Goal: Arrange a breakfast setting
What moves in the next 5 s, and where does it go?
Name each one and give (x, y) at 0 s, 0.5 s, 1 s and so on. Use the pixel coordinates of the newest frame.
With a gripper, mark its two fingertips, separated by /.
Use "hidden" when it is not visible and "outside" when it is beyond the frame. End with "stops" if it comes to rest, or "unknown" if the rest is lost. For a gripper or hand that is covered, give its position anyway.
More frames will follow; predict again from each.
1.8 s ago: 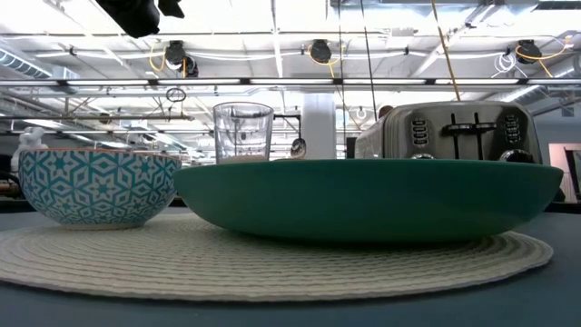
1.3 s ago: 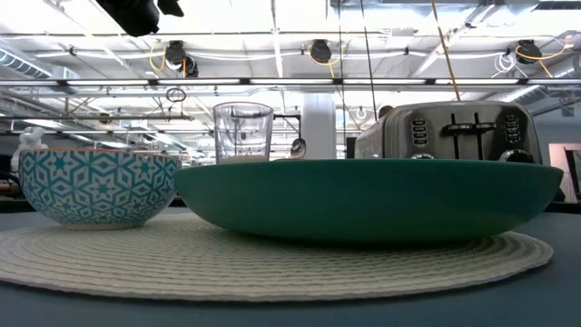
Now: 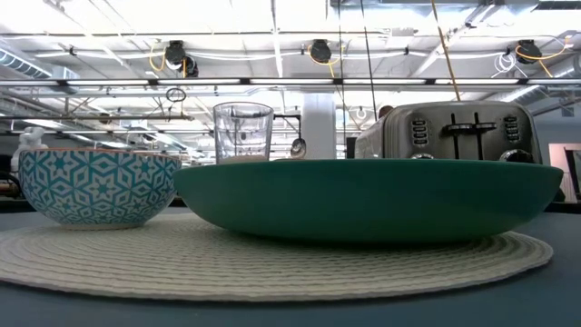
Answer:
pink strawberry yogurt cereal box: hidden (195, 5) (167, 49) (145, 99) (136, 119) (131, 130) (131, 130) (136, 130) (139, 130) stops
robot's left gripper: outside outside (144, 50)/(156, 47) (127, 106)/(142, 105) (119, 135)/(135, 134) (118, 137)/(134, 136) (118, 137)/(134, 137) (115, 138)/(138, 137) (110, 138)/(143, 137) (112, 138)/(144, 135) (116, 131)/(148, 126)

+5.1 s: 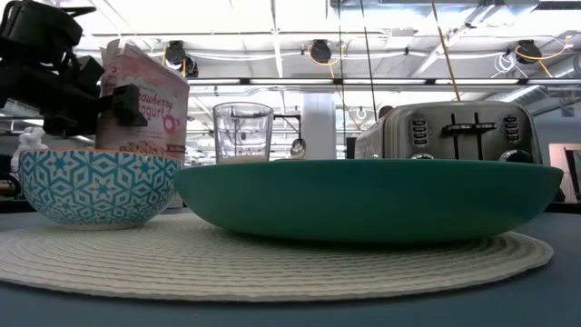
robot's left gripper: (117, 129)/(149, 123) (121, 114)/(152, 105) (120, 95)/(151, 85) (124, 77)/(153, 65) (123, 49)/(151, 36) (121, 24)/(148, 9) outside outside outside (206, 15)/outside (205, 12)/outside
robot's right gripper: outside outside outside outside outside outside outside (361, 10)/(383, 23) (359, 29)/(378, 41) (367, 68)/(386, 75) (370, 103)/(389, 107)

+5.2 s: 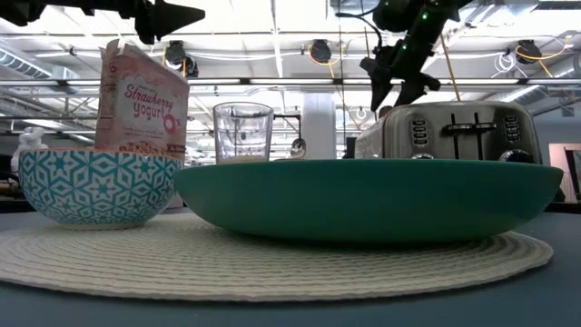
brown bagel half: (394, 128) (394, 128) (394, 128) (394, 128) (393, 119) (386, 91) (369, 56) (353, 21) (322, 4) (298, 45) (294, 90)
robot's right gripper: (374, 108)/(392, 111) (380, 111)/(397, 114) (384, 112)/(394, 113) (385, 112)/(390, 112) (382, 105)/(387, 106) (385, 71)/(389, 73) (373, 33)/(376, 38) (347, 4)/(348, 12) outside (279, 10)/(280, 24) (268, 92)/(271, 102)

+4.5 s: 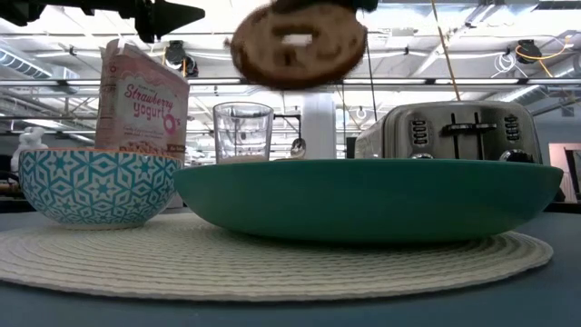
brown bagel half: (298, 45) (294, 90) (290, 135) (296, 150) (294, 154) hidden hidden hidden hidden hidden hidden
robot's right gripper: (279, 10)/(280, 24) (268, 92)/(271, 102) (264, 99)/(267, 109) (270, 104)/(274, 117) (270, 98)/(274, 122) (273, 99)/(271, 122) (286, 60)/(281, 85) outside outside outside outside

